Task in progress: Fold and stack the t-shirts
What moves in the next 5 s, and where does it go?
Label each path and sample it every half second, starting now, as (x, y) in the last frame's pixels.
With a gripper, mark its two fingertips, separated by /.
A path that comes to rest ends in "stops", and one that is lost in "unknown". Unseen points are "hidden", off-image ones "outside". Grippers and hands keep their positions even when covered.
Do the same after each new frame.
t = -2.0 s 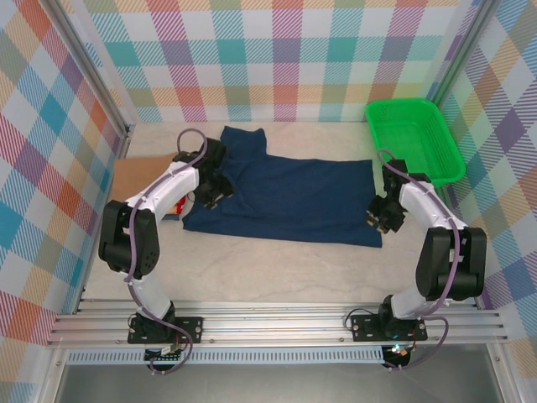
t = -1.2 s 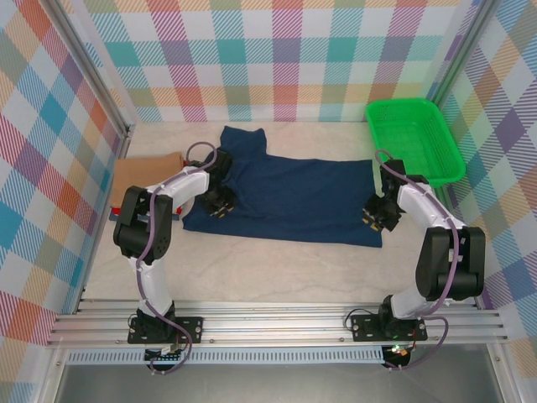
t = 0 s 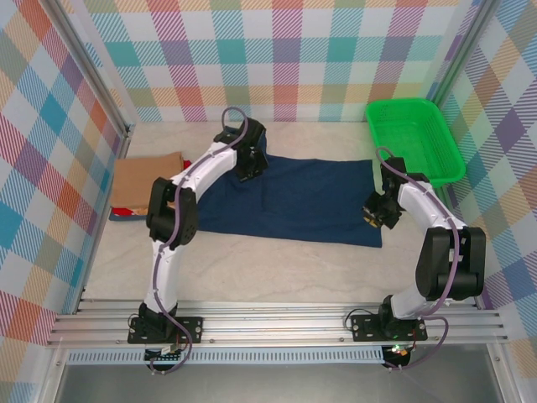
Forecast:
robot's left gripper: (258, 174)/(258, 174) (271, 186)/(271, 186) (246, 183)/(263, 180) (202, 220)/(209, 216) (194, 228)/(201, 225) (193, 229)/(197, 227) (193, 229)/(195, 228) (194, 228)/(194, 228) (189, 220)/(200, 215) (215, 173)/(222, 169) (230, 168)/(239, 165)
robot's right gripper: (368, 220)/(370, 222) (368, 220)/(370, 222) (366, 220)/(373, 226) (373, 219)/(380, 226) (374, 213)/(380, 220) (376, 216)/(376, 216) (378, 214)/(378, 214) (381, 204)/(381, 204) (375, 200)/(382, 206) (367, 201)/(373, 206) (363, 233)/(368, 237)

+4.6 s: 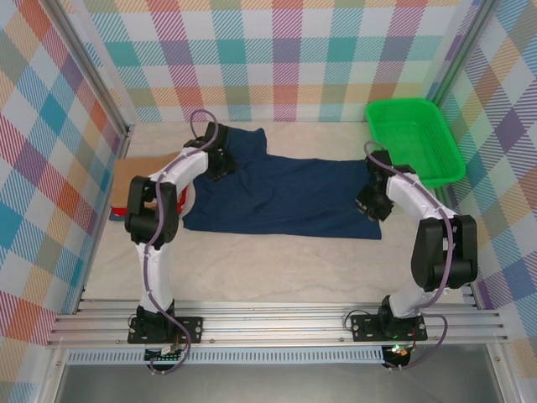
robot's left gripper: (221, 173)/(230, 170) (231, 166)/(240, 163) (235, 170)/(235, 170) (227, 163)/(227, 163) (223, 145)/(223, 145) (210, 158)/(222, 156) (203, 183)/(212, 179) (212, 210)/(218, 207) (208, 214)/(213, 212) (210, 189)/(220, 184) (244, 179)/(254, 175)
robot's right gripper: (365, 211)/(370, 216) (362, 235)/(367, 239) (362, 234)/(367, 238) (362, 234)/(367, 238) (362, 234)/(367, 238) (361, 234)/(369, 239) (337, 200)/(343, 205) (321, 207)/(326, 213) (326, 205)/(326, 205) (340, 199)/(342, 201) (340, 206)/(346, 211)

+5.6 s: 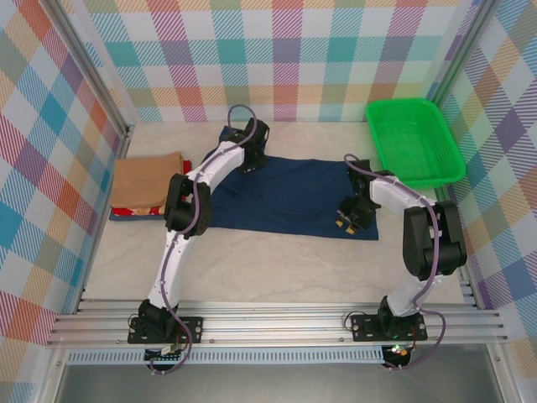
navy blue t-shirt: (279, 191) (279, 191) (279, 191) (279, 190) (279, 189) (279, 189) (279, 189) (278, 190) (279, 192) (285, 200) (289, 204)
robot's left gripper: (247, 168)/(254, 165) (245, 174)/(251, 172) (248, 172)/(248, 172) (252, 167)/(253, 167) (260, 165)/(260, 165) (258, 167)/(272, 165) (202, 175)/(211, 170) (195, 215)/(197, 214) (190, 218)/(193, 217) (183, 253)/(186, 252) (187, 218)/(200, 211)
robot's right gripper: (341, 225)/(347, 229) (341, 225)/(347, 229) (341, 225)/(347, 229) (341, 225)/(346, 229) (340, 225)/(345, 229) (339, 226)/(345, 230) (357, 221)/(363, 227) (374, 233)/(379, 239) (375, 233)/(380, 239) (383, 255)/(389, 261) (379, 229)/(391, 241)

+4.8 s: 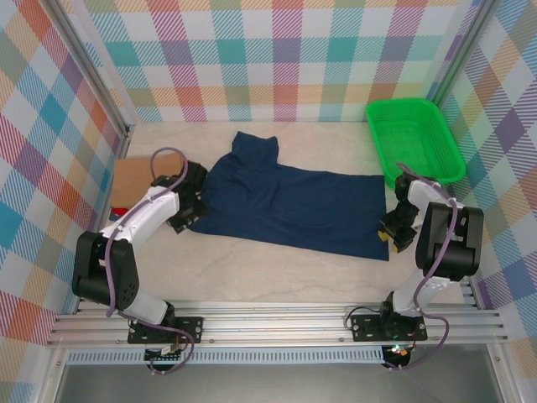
navy blue t-shirt: (289, 204) (289, 204) (285, 209) (278, 220) (278, 230) (281, 238) stops
robot's left gripper: (182, 226)/(196, 217) (189, 229)/(199, 224) (191, 229)/(191, 229) (184, 256)/(184, 256) (176, 272)/(176, 272) (178, 280)/(178, 280) (184, 232)/(194, 225) (218, 207)/(226, 203) (220, 206)/(227, 203) (217, 208)/(224, 205) (223, 210)/(227, 208)
robot's right gripper: (385, 241)/(394, 250) (376, 233)/(388, 244) (374, 241)/(384, 251) (374, 254)/(384, 264) (379, 260)/(389, 269) (382, 272)/(393, 282) (349, 226)/(362, 233) (267, 226)/(276, 230) (261, 218)/(269, 222) (266, 220)/(268, 221) (267, 221)/(268, 222)

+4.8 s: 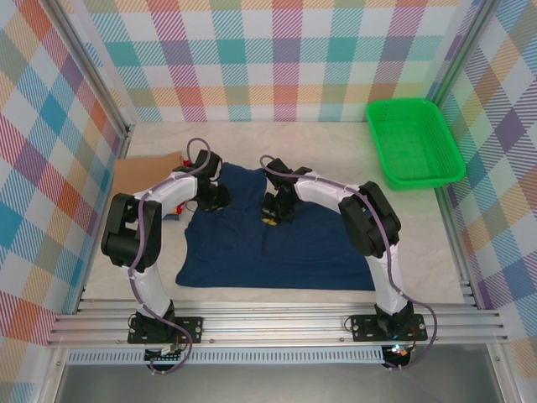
robot's left gripper: (222, 207)/(227, 205) (223, 213)/(228, 212) (226, 205)/(227, 205) (222, 203)/(228, 202) (216, 163)/(227, 157) (216, 171)/(227, 165) (217, 171)/(227, 165) (216, 166)/(227, 160) (217, 161)/(226, 156) (214, 187)/(220, 184) (191, 180)/(197, 177)
robot's right gripper: (267, 221)/(268, 222) (267, 221)/(268, 222) (267, 221)/(269, 222) (267, 221)/(276, 225) (358, 184)/(367, 191) (367, 195)/(377, 201) (371, 195)/(380, 201) (371, 197)/(377, 201) (368, 191)/(377, 197) (358, 191)/(367, 197) (351, 190)/(361, 195)

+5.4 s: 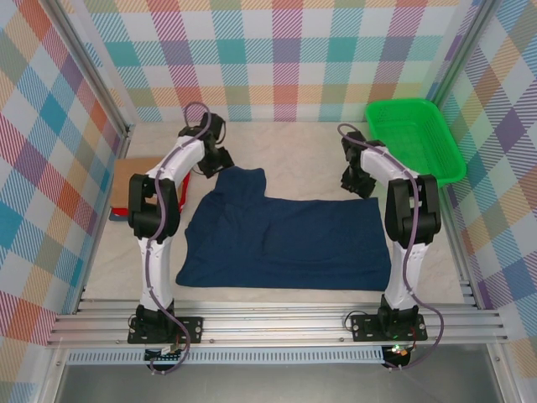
navy blue t-shirt: (281, 238) (281, 238) (281, 238) (275, 233) (271, 230) (268, 227) (268, 227) (268, 225) (268, 223) (271, 228) (273, 234)
robot's left gripper: (214, 173)/(226, 168) (214, 174)/(225, 170) (222, 170)/(225, 169) (209, 158)/(210, 158) (201, 157)/(201, 157) (196, 153)/(196, 153) (197, 154)/(197, 154) (201, 152)/(201, 152) (204, 140)/(205, 140) (207, 177)/(208, 177) (201, 226)/(201, 226)
robot's right gripper: (352, 191)/(362, 196) (352, 190)/(362, 195) (351, 192)/(362, 198) (349, 186)/(360, 191) (351, 186)/(362, 191) (355, 185)/(366, 190) (352, 183)/(362, 188) (357, 182)/(357, 182) (359, 173)/(359, 173) (362, 196)/(362, 196) (366, 211)/(366, 211)

